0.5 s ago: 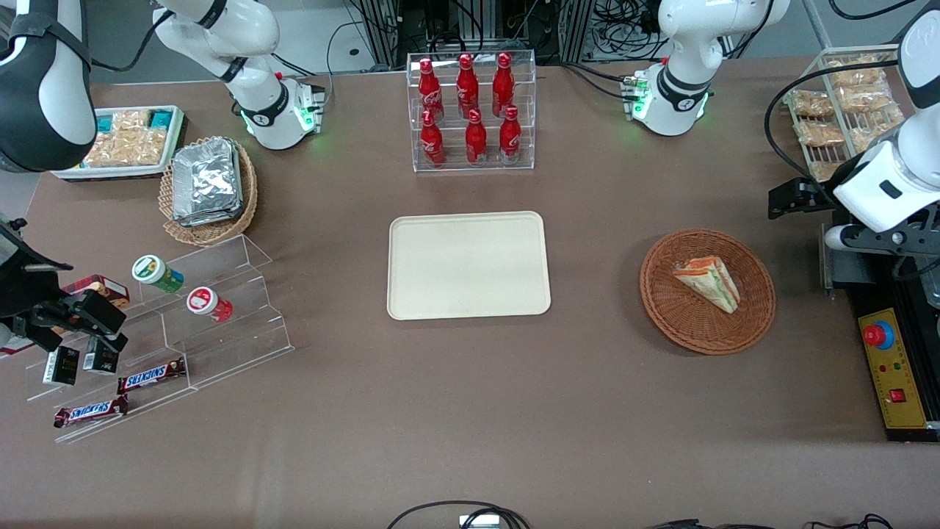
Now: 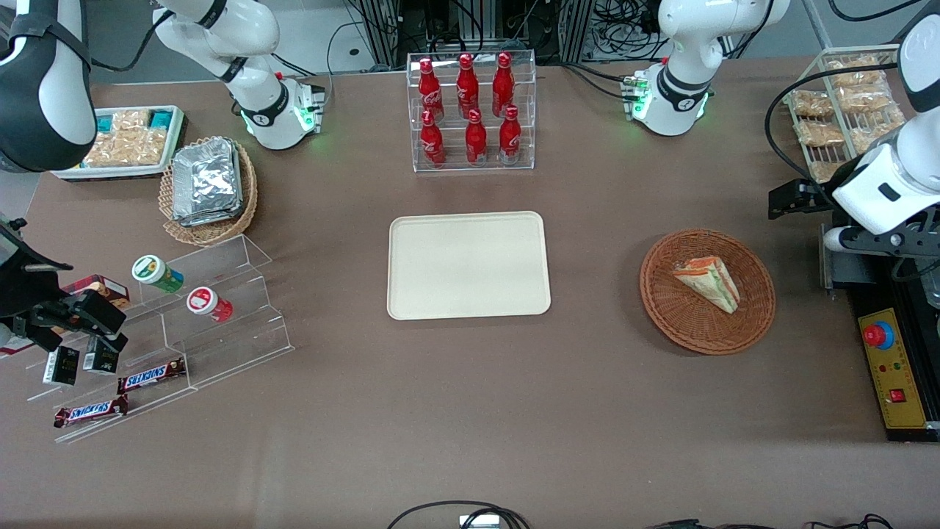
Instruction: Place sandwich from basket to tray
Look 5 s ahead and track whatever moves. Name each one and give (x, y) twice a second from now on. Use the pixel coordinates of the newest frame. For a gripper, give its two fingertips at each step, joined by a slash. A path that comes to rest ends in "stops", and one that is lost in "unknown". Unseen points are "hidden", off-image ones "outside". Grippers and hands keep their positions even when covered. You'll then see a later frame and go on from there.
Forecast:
wrapped triangular sandwich: (709, 282) (709, 282) (709, 282) (709, 282) (709, 282) (709, 282) (710, 282) (720, 279) (717, 279) (682, 283) (619, 272)
gripper: (773, 214)/(832, 218) (764, 230)/(818, 230) (735, 254)/(780, 243) (719, 268)/(755, 248) (710, 282)/(739, 257) (702, 286)/(729, 260) (703, 283)/(719, 267) (719, 276)/(725, 270) (725, 271)/(732, 267) (683, 270)/(691, 268) (612, 252)/(621, 253)

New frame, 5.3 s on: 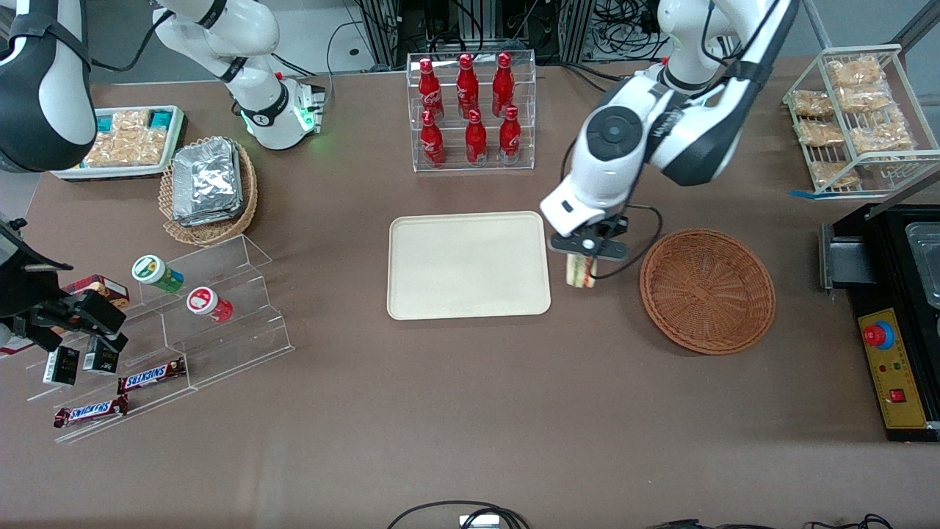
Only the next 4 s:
wrapped triangular sandwich: (582, 259) (540, 242) (515, 245) (504, 246) (502, 245) hidden hidden hidden (502, 245)
gripper: (581, 238)/(590, 240) (540, 221)/(548, 223) (513, 232)/(520, 233) (504, 237)/(510, 238) (499, 234)/(511, 236) (487, 235)/(522, 238) (501, 258)/(541, 255) (547, 284)/(592, 272) (608, 282)/(657, 268)

